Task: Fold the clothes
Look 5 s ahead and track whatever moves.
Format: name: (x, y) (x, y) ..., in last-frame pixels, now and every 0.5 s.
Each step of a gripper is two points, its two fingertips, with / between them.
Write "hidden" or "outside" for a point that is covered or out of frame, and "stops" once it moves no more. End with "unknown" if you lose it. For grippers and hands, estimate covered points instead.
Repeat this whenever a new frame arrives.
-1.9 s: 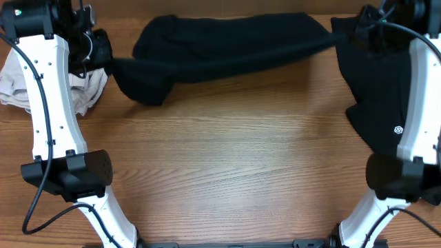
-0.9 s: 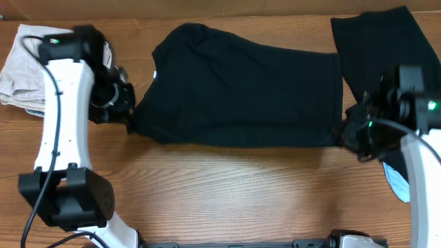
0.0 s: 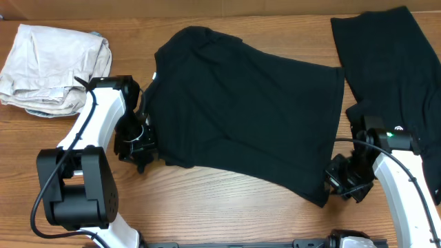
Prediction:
black t-shirt: (241, 112) (238, 114) (238, 114) (238, 114) (223, 112) (209, 112) (202, 114) stops
robot's left gripper: (139, 164)/(157, 160) (121, 143)/(153, 137) (146, 84)/(176, 90) (166, 89)/(192, 99) (155, 96)/(183, 99) (125, 114)/(155, 110) (112, 85)/(145, 79) (98, 47)/(140, 39) (97, 160)/(137, 139) (114, 206)/(141, 178) (128, 205)/(147, 184)
robot's right gripper: (326, 190)/(331, 194) (317, 138)/(338, 155) (314, 123)/(337, 137) (309, 133)/(332, 147) (308, 135)/(331, 148) (307, 125)/(329, 137) (316, 100)/(344, 116) (331, 108)/(365, 126) (334, 136)/(367, 161) (316, 143)/(344, 167) (315, 143)/(343, 165)

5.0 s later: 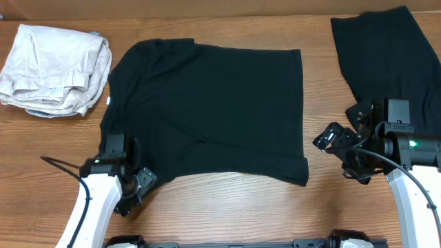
robot's left gripper: (128, 205)/(147, 184) (129, 217)/(141, 196) (130, 207)/(130, 207) (124, 176)/(124, 176) (108, 199)/(129, 172) (117, 219)/(126, 195) (123, 200)/(123, 200) (130, 202)/(131, 201) (131, 201)/(131, 200) (129, 197)/(129, 197) (115, 175)/(115, 175)
robot's right gripper: (315, 143)/(343, 165) (315, 143)/(343, 165) (315, 142)/(343, 164) (315, 142)/(342, 163) (314, 142)/(341, 163) (314, 142)/(340, 164) (314, 142)/(340, 163) (306, 162)/(328, 180) (295, 180)/(309, 190) (302, 183)/(302, 183) (321, 174)/(321, 174)

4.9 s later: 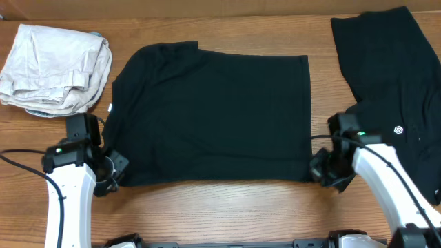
black t-shirt: (208, 117) (209, 111) (210, 105) (210, 103) (210, 102) (210, 101) (210, 101) (210, 101) (210, 101) (210, 101) (215, 105)
robot's left gripper: (117, 178)/(117, 178) (111, 173)/(111, 172) (108, 150)/(108, 149) (113, 129)/(113, 129) (123, 114)/(125, 113) (119, 107)/(125, 100) (107, 109)/(133, 91) (108, 111)/(118, 106) (127, 135)/(127, 135) (126, 143)/(126, 143) (127, 148)/(127, 148)
robot's right gripper: (316, 181)/(317, 181) (325, 169)/(325, 169) (321, 144)/(321, 144) (314, 126)/(314, 126) (312, 120)/(312, 120) (311, 121)/(311, 121) (302, 109)/(328, 123) (302, 116)/(323, 126) (300, 130)/(300, 130) (301, 139)/(301, 139) (311, 151)/(311, 151)

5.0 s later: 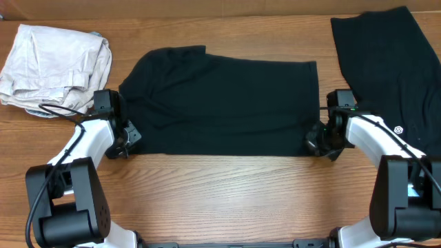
black t-shirt: (215, 105) (222, 123) (222, 123) (222, 123) (222, 123) (222, 123) (222, 123) (222, 123) (223, 126) stops
robot's left gripper: (127, 148)/(127, 148) (129, 181)/(130, 181) (122, 156)/(123, 155) (118, 52)/(148, 43) (159, 56)/(186, 58) (154, 57)/(172, 59) (160, 64)/(168, 66) (165, 70)/(165, 70) (162, 79)/(163, 79) (163, 115)/(175, 113) (161, 80)/(173, 79)
robot's right gripper: (311, 151)/(311, 151) (317, 178)/(317, 178) (319, 153)/(328, 159) (317, 113)/(336, 122) (316, 113)/(337, 123) (316, 114)/(337, 124) (318, 115)/(339, 125) stops

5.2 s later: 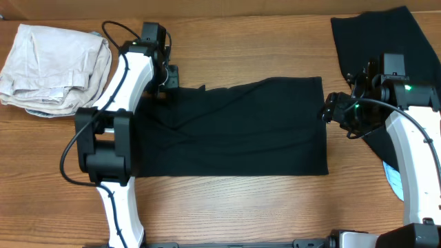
black t-shirt: (223, 129) (223, 128) (222, 123) (221, 121) (220, 120) (220, 120) (220, 119) (220, 120) (222, 127) (222, 134) (220, 141)
robot's left gripper: (162, 88)/(174, 87) (170, 83)/(170, 83) (165, 26)/(165, 26) (163, 27)/(163, 27) (158, 33)/(158, 33) (156, 37)/(156, 37) (153, 38)/(153, 38) (145, 47)/(145, 47) (139, 78)/(140, 78) (141, 95)/(141, 95) (131, 135)/(131, 135)
robot's right gripper: (319, 116)/(341, 125) (319, 114)/(341, 123) (320, 72)/(341, 80) (307, 69)/(324, 76) (315, 75)/(328, 80) (316, 78)/(325, 82) (320, 83)/(320, 83) (329, 79)/(329, 79) (325, 95)/(325, 95) (324, 116)/(325, 116) (324, 133)/(324, 133)

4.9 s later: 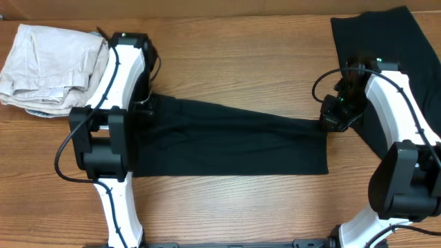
black t-shirt: (220, 141) (220, 141) (220, 141) (220, 141) (220, 140) (238, 137) (237, 138) (222, 137) (220, 137) stops
robot's left gripper: (134, 130)/(135, 130) (124, 136)/(143, 137) (115, 122)/(149, 122) (104, 53)/(142, 48) (104, 49)/(142, 45) (98, 47)/(137, 43) (97, 42)/(136, 38) stops
robot's right gripper: (324, 130)/(324, 130) (325, 131)/(343, 140) (322, 128)/(343, 139) (313, 144)/(334, 156) (315, 149)/(317, 151) (340, 138)/(340, 138) (322, 118)/(322, 118) (266, 120)/(266, 120) (255, 120)/(256, 120) (253, 123)/(254, 123) (232, 130)/(249, 128)

